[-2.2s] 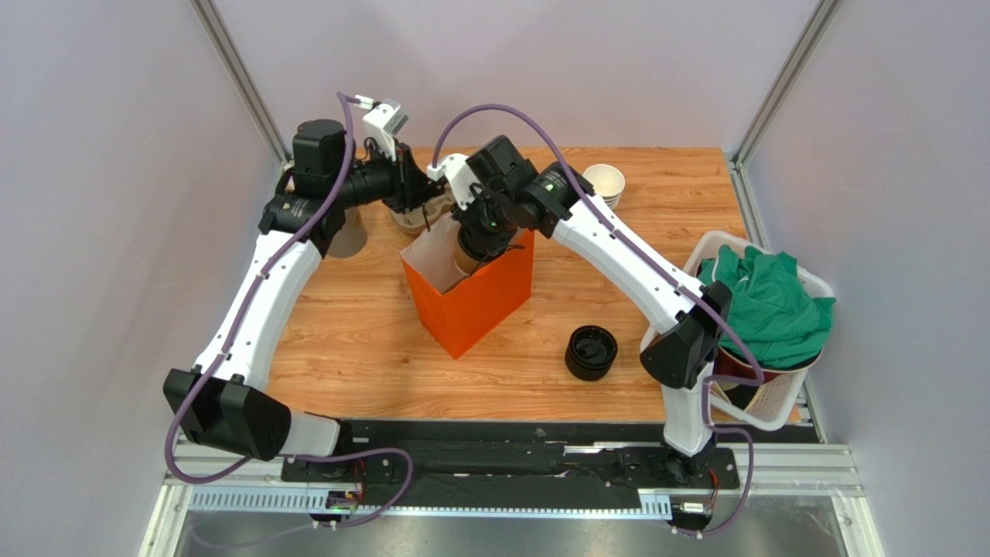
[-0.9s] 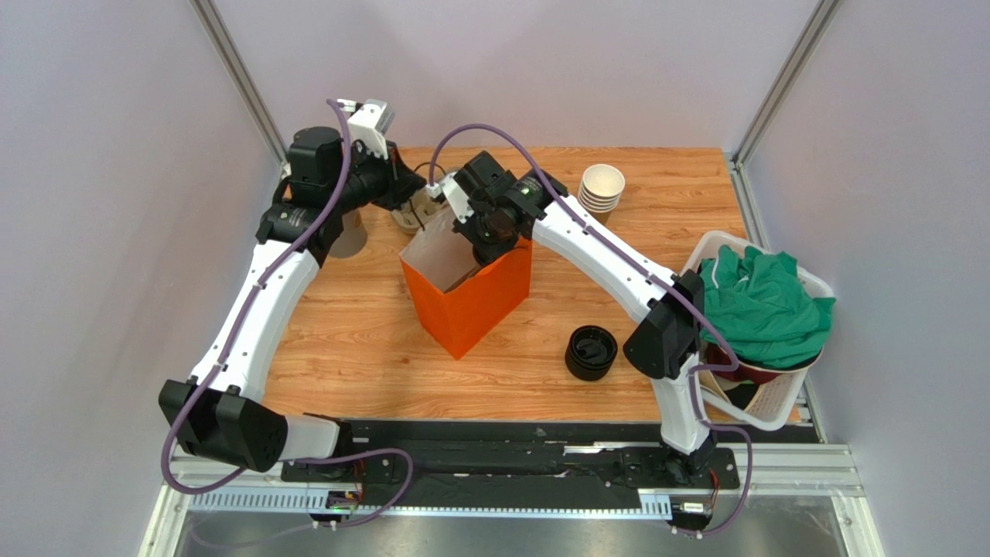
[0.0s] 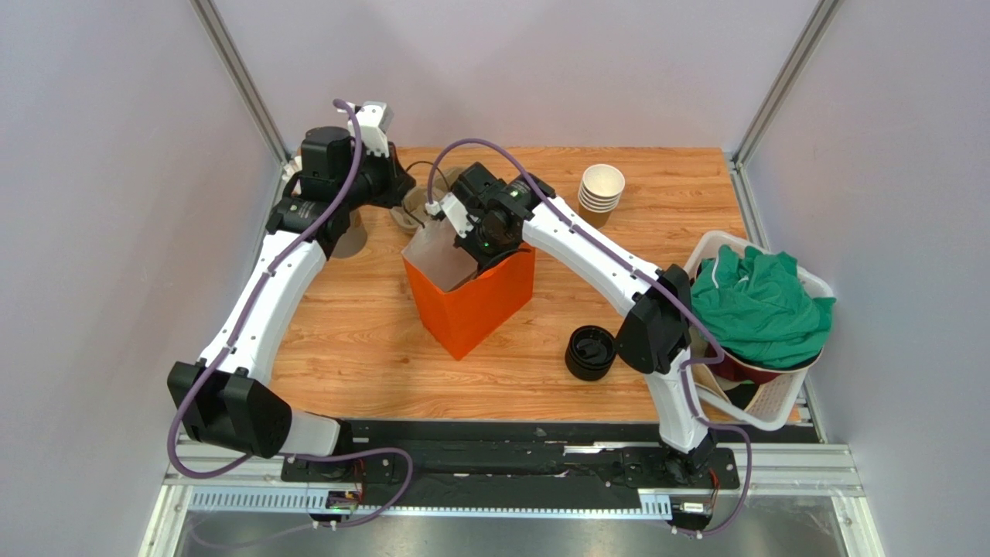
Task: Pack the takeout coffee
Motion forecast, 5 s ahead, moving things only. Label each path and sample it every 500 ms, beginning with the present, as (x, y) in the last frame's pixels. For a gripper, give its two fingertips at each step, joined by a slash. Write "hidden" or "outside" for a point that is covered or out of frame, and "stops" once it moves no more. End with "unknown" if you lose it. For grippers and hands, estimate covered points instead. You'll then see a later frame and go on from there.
robot's left gripper: (414, 181)/(414, 181) (415, 181)/(415, 181) (416, 181)/(416, 181) (417, 182)/(417, 182) (421, 183)/(421, 183) (428, 186)/(429, 186) (429, 187)/(436, 189) (421, 184)/(450, 193) (421, 183)/(452, 203) (423, 206)/(449, 233) (427, 221)/(453, 247)
robot's right gripper: (495, 275)/(495, 274) (496, 283)/(496, 282) (496, 283)/(496, 283) (494, 282)/(499, 274) (489, 276)/(497, 264) (487, 271)/(497, 256) (485, 252)/(499, 231) (482, 246)/(507, 207) (505, 217)/(537, 180) (521, 215)/(548, 189) (523, 222)/(539, 207)

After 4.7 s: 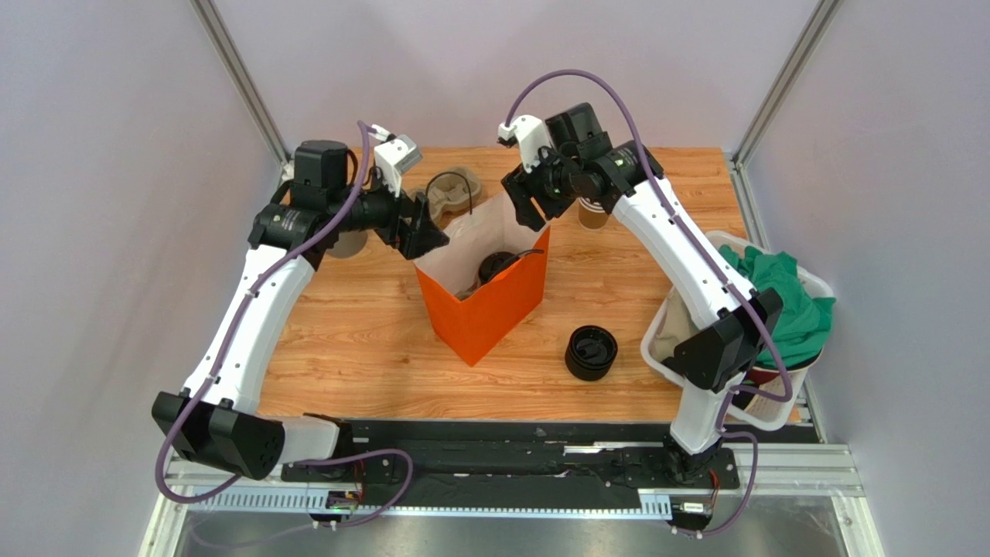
orange paper bag: (481, 282) (481, 282) (481, 282) (495, 273) (508, 262) (517, 258) stops
coffee cup with black lid: (497, 274) (497, 274) (497, 274) (513, 269) (526, 263) (534, 261) stops
robot's left gripper: (424, 213)/(449, 239) (430, 228)/(450, 249) (445, 242)/(447, 245) (464, 230)/(464, 230) (482, 214)/(482, 214) (494, 205)/(494, 205) (476, 193)/(496, 216) (396, 162)/(434, 194) (312, 219)/(362, 234) (313, 195)/(361, 206) (295, 157)/(336, 154)
robot's right gripper: (521, 220)/(542, 199) (524, 220)/(536, 208) (529, 219)/(534, 215) (544, 225)/(547, 222) (552, 220)/(552, 220) (561, 220)/(562, 220) (576, 218)/(609, 196) (597, 241)/(640, 208) (601, 267)/(641, 230) (596, 260)/(637, 225) (598, 253)/(641, 221)

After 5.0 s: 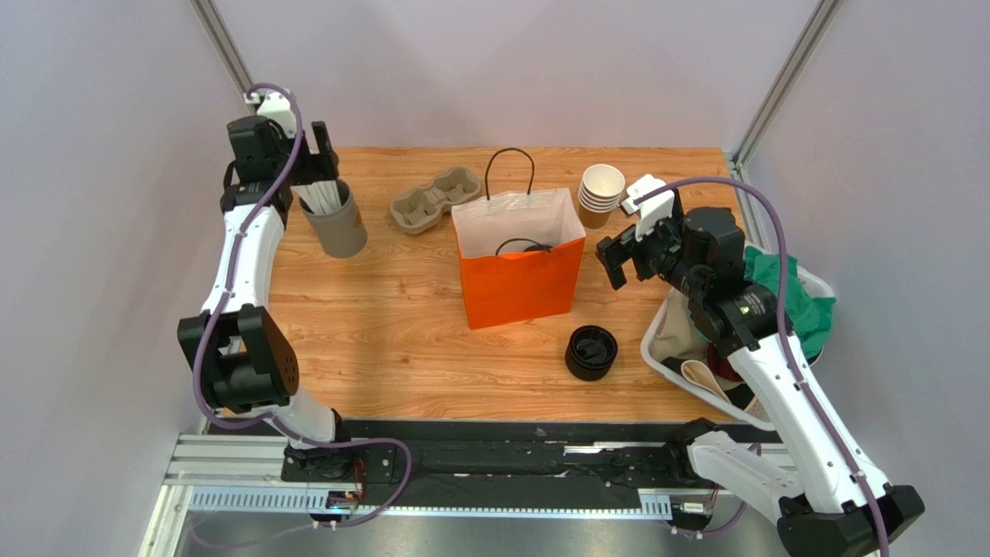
robot's left gripper: (297, 161)/(337, 157) (290, 185)/(327, 175) (283, 186)/(316, 175) (292, 193)/(315, 185) (297, 192)/(311, 187) (299, 192)/(310, 188) (301, 194)/(310, 191) (304, 193)/(307, 192) (307, 192)/(307, 192) (311, 181)/(311, 181) (319, 179)/(319, 179)

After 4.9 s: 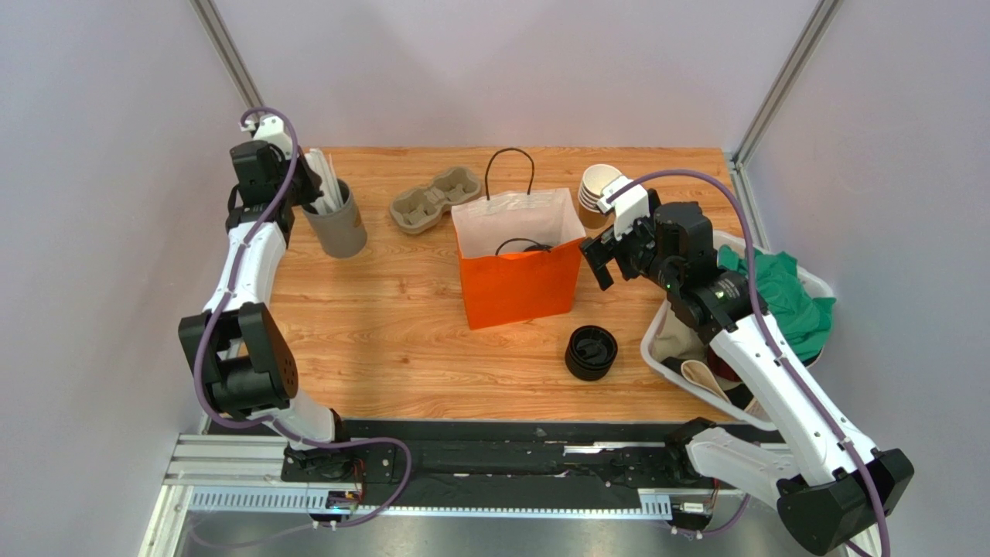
white wrapped straw: (325, 190) (329, 182) (319, 158) (332, 143) (393, 162) (448, 180) (469, 190) (484, 217) (488, 232) hidden hidden
robot's left gripper: (317, 178)/(317, 178) (327, 167)/(327, 167) (310, 141)/(310, 141) (321, 130)/(321, 130) (389, 149)/(389, 149) (437, 162)/(437, 162) (469, 174)/(469, 174) (487, 212)/(487, 212) (488, 212)/(488, 213) (480, 214)/(484, 222) (453, 192)/(471, 217)
robot's right gripper: (588, 258)/(628, 226) (586, 257)/(627, 225) (579, 224)/(621, 185) (583, 229)/(623, 185) (590, 263)/(628, 218) (590, 292)/(625, 251) stops

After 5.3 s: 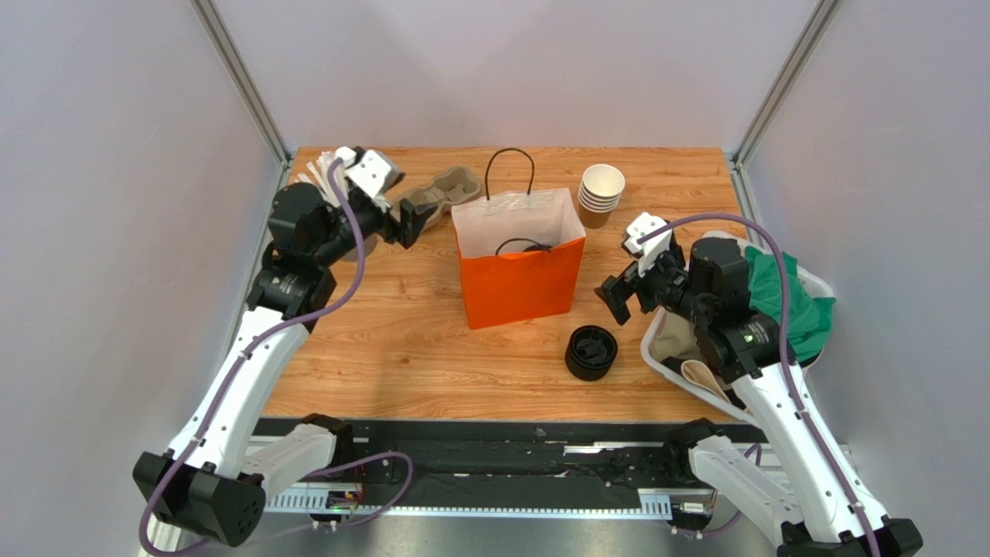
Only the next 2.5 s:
robot's left gripper: (405, 175)/(437, 203) (347, 199)/(387, 217) (338, 233)/(373, 247) (347, 243)/(380, 261) (305, 197)/(351, 220) (284, 207)/(336, 225)
robot's right gripper: (596, 290)/(632, 254) (596, 290)/(633, 254) (596, 285)/(633, 251) (598, 283)/(637, 249) (634, 228)/(689, 201) (654, 213)/(715, 189)

